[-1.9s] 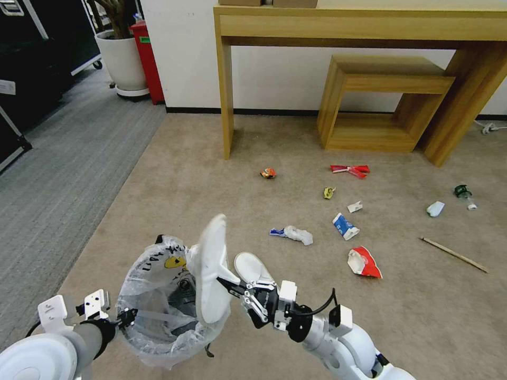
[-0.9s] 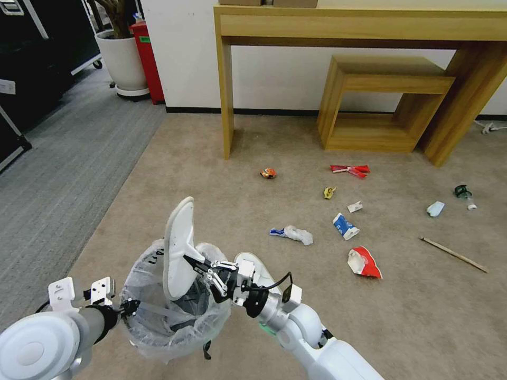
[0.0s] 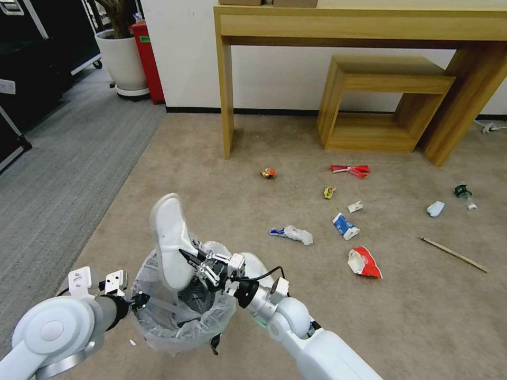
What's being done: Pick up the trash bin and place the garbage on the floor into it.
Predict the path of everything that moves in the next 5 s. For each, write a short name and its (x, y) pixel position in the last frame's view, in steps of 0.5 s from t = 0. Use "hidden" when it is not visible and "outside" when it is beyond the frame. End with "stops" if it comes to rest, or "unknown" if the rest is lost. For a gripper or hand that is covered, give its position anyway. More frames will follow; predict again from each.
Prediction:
trash bin with plastic liner: (183, 293) (181, 289) (183, 289) (181, 283) (178, 278) (175, 276) (173, 275) (172, 277) (170, 278) stops
white slipper: (173, 242) (181, 291) (182, 291) (179, 285) (177, 279) (173, 277) (170, 276) (169, 279) (167, 281) stops
robot's left gripper: (144, 299) (141, 295) (144, 296) (139, 285) (137, 280) (130, 277) (130, 277) (130, 282) (128, 283) stops
robot's right gripper: (190, 253) (199, 241) (250, 205) (290, 204) (329, 214) (321, 228) (289, 240) (276, 242) (266, 248) (259, 259) (256, 263)

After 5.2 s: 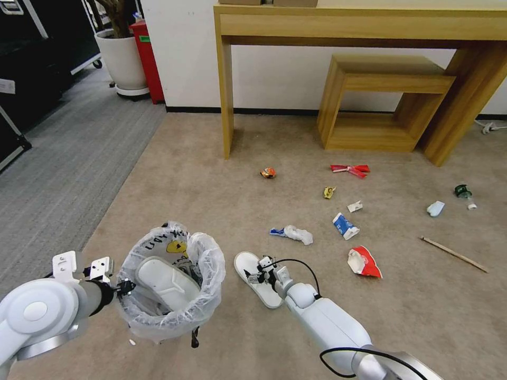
white slipper: (259, 279) (259, 279) (259, 279) (257, 280) (256, 281) (241, 275) (202, 259) (163, 244) (145, 243) (158, 266) (165, 278)
robot's right gripper: (257, 265) (254, 271) (255, 273) (255, 271) (254, 272) (255, 261) (233, 184) (184, 183) (143, 231) (146, 237) (167, 210)

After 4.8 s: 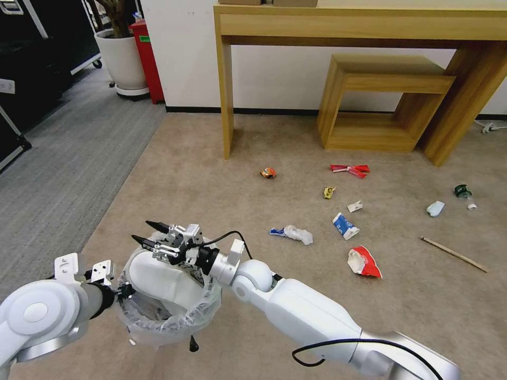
trash bin with plastic liner: (170, 287) (172, 283) (180, 280) (183, 280) (179, 283) (167, 285) (159, 283) (160, 281) (160, 281) (161, 283) (164, 285)
white slipper: (168, 290) (170, 287) (176, 285) (178, 285) (174, 287) (162, 289) (154, 287) (154, 284) (155, 285) (157, 286) (159, 288)
white slipper: (166, 279) (166, 276) (172, 274) (175, 274) (172, 277) (159, 279) (151, 278) (151, 276) (152, 277) (154, 278) (157, 280)
crumpled white and blue plastic wrapper: (292, 234) (292, 234) (292, 234) (292, 234) (292, 234) (293, 236) (294, 246) (298, 271) (304, 303) (308, 323) (307, 321)
crushed red paper cup: (364, 262) (364, 262) (364, 262) (364, 262) (364, 262) (365, 264) (369, 276) (380, 307) (394, 345) (404, 366) (403, 364)
robot's left gripper: (130, 291) (130, 288) (138, 285) (142, 285) (139, 288) (124, 296) (113, 293) (115, 291) (117, 293) (118, 292) (121, 297)
robot's right gripper: (150, 232) (247, 175) (353, 196) (394, 234) (390, 243) (383, 238) (372, 236) (367, 236) (360, 237) (365, 233) (366, 231)

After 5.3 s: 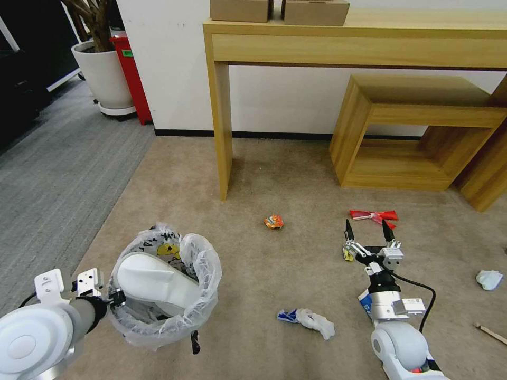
white slipper: (159, 288) (162, 288) (162, 291) (164, 292) (165, 290) (166, 290) (166, 293) (164, 297) stops
robot's left gripper: (121, 295) (124, 295) (126, 296) (128, 298) (128, 296) (129, 294) (129, 297) (128, 303) (126, 306) (126, 305) (126, 302)
robot's right gripper: (368, 227) (376, 230) (369, 232) (384, 229) (392, 235) (353, 257) (351, 290) (335, 313) (317, 310) (313, 314) (312, 310)

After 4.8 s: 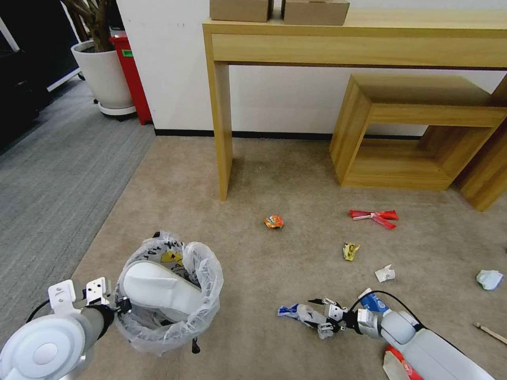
crumpled white and blue plastic wrapper: (307, 317) (306, 309) (305, 299) (303, 264) (280, 225) (236, 232) (197, 238) (183, 255) (173, 274) (179, 294) (181, 294)
robot's left gripper: (126, 302) (125, 302) (128, 304) (127, 309) (124, 307) (125, 308) (123, 310) (121, 308) (122, 309) (121, 311) (125, 309)
robot's right gripper: (312, 312) (312, 309) (318, 305) (321, 257) (308, 211) (260, 240) (218, 243) (190, 265) (195, 269) (204, 259) (259, 224)

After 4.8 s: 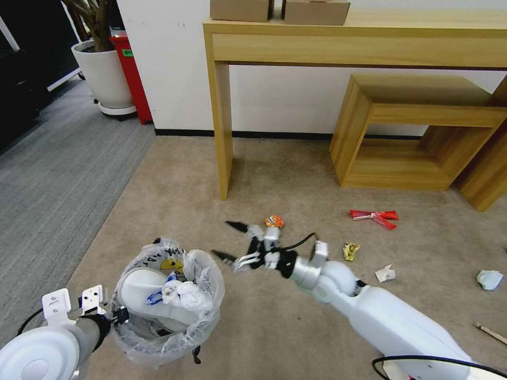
trash bin with plastic liner: (168, 302) (169, 301) (168, 302) (176, 303) (181, 308) (178, 316) (175, 320) (173, 322) stops
white slipper: (162, 305) (162, 304) (161, 305) (168, 305) (173, 311) (170, 318) (168, 323) (166, 325) stops
white slipper: (160, 297) (161, 296) (159, 298) (166, 298) (171, 304) (169, 312) (167, 317) (165, 318) stops
crumpled white and blue plastic wrapper: (181, 294) (182, 294) (181, 297) (189, 300) (194, 309) (191, 318) (189, 323) (186, 324) stops
robot's left gripper: (124, 311) (124, 312) (121, 311) (132, 309) (137, 312) (132, 321) (130, 325) (128, 328) stops
robot's right gripper: (232, 236) (292, 206) (352, 192) (383, 206) (418, 257) (468, 332) (406, 340) (419, 368) (406, 372) (395, 373) (392, 366)

